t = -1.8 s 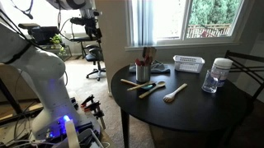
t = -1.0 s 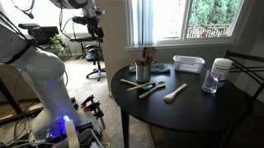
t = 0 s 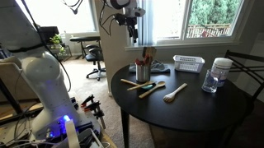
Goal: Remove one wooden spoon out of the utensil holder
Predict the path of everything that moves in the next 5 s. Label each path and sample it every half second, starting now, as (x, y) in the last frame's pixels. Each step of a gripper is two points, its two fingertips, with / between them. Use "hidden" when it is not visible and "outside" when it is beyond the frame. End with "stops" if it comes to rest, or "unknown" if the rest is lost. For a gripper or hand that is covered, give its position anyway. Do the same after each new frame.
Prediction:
gripper: (135, 43)/(131, 38) (142, 43)/(138, 38) (142, 43)/(138, 38) (145, 44)/(143, 40) (148, 49)/(146, 44) (153, 52)/(149, 47) (154, 50)/(149, 46) (154, 51)/(148, 47) (154, 52)/(150, 50) (153, 52)/(152, 51) (153, 47)/(152, 46)

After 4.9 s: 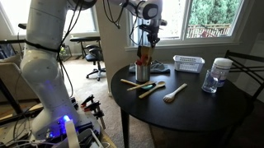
wooden spoon: (149, 60) (150, 52) (149, 46) (149, 40) (149, 44) (150, 54) (150, 65) (149, 72) (148, 79) (147, 81) (148, 82)
gripper: (153, 48)/(152, 47) (153, 38)/(152, 37) (152, 34)/(151, 33) (152, 25)/(151, 25) (155, 28)/(155, 28) (159, 44)/(159, 43) (160, 58)/(160, 57) (157, 68)/(157, 67) (156, 76)/(156, 76) (155, 80)/(157, 77) (156, 76)/(160, 71)

